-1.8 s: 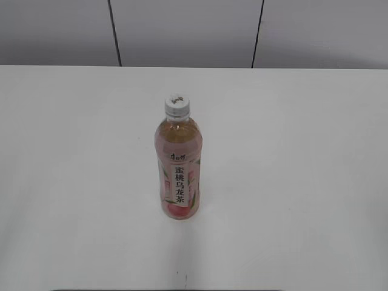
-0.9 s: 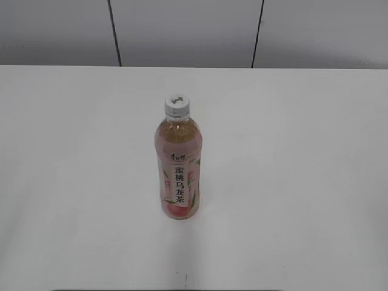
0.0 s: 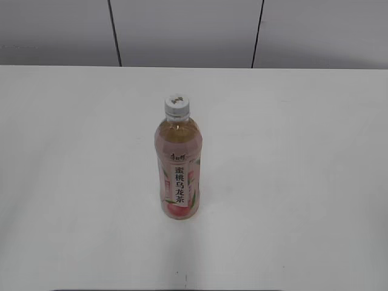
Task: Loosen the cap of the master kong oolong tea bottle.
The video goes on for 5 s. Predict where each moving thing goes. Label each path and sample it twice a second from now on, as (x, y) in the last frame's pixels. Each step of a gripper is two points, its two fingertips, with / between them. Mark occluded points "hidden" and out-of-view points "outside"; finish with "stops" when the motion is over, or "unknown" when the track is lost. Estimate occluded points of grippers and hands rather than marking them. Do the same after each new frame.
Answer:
robot's left gripper: outside outside outside/(15, 17) (35, 57)/(59, 58) (73, 103)/(92, 109) (109, 126)/(123, 140) (125, 149)/(138, 173) (146, 150)/(161, 174) (173, 131)/(188, 157) (193, 122)/(210, 148) (195, 136)/(207, 154)

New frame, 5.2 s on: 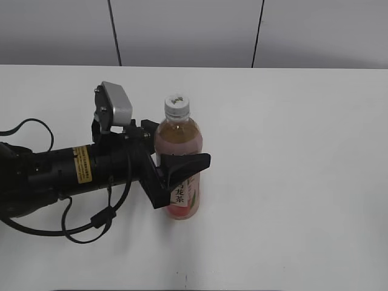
robot's right gripper: outside outside outside (345, 113)/outside outside (340, 48)/(372, 33) (223, 36)/(255, 25) (151, 68)/(189, 58) (158, 99)/(195, 88) (164, 112)/(188, 103) (169, 112)/(186, 102)

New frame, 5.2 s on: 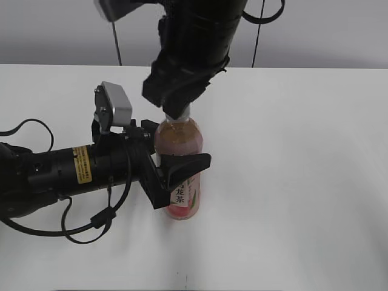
robot's right gripper: (172, 114)/(184, 101) (182, 115)/(176, 98) (186, 113)/(171, 98) (185, 110)/(164, 103) (183, 117)/(157, 101) (170, 121)/(173, 84) (155, 108)/(189, 89) (156, 104)/(186, 93) (163, 108)/(190, 97) (168, 113)/(186, 104) (173, 117)/(179, 101)

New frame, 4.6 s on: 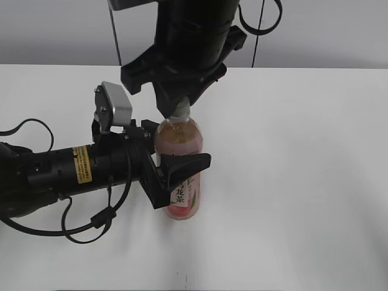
white bottle cap: (178, 105) (178, 105) (178, 105) (178, 105) (184, 94) (196, 74) (249, 79) (302, 139) (289, 175) (275, 178) (271, 178)
robot's right gripper: (168, 113)/(185, 104) (175, 118)/(177, 100) (185, 116)/(167, 103) (189, 109)/(166, 105) (189, 105)/(166, 106) (191, 83)/(170, 86) (260, 78)/(245, 67) (317, 159)/(309, 146) (296, 192)/(292, 174) (298, 154)/(310, 133) (336, 107)/(365, 93)

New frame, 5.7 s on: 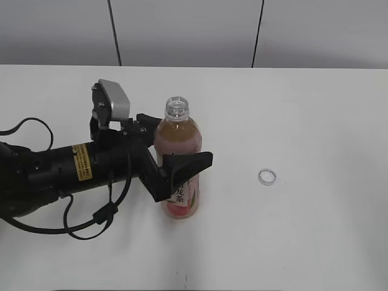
robot's left gripper: (191, 130)/(209, 153) (187, 83)/(207, 107) (164, 29)/(189, 53) (108, 29)/(140, 54) (47, 98)/(84, 96) outside outside stops

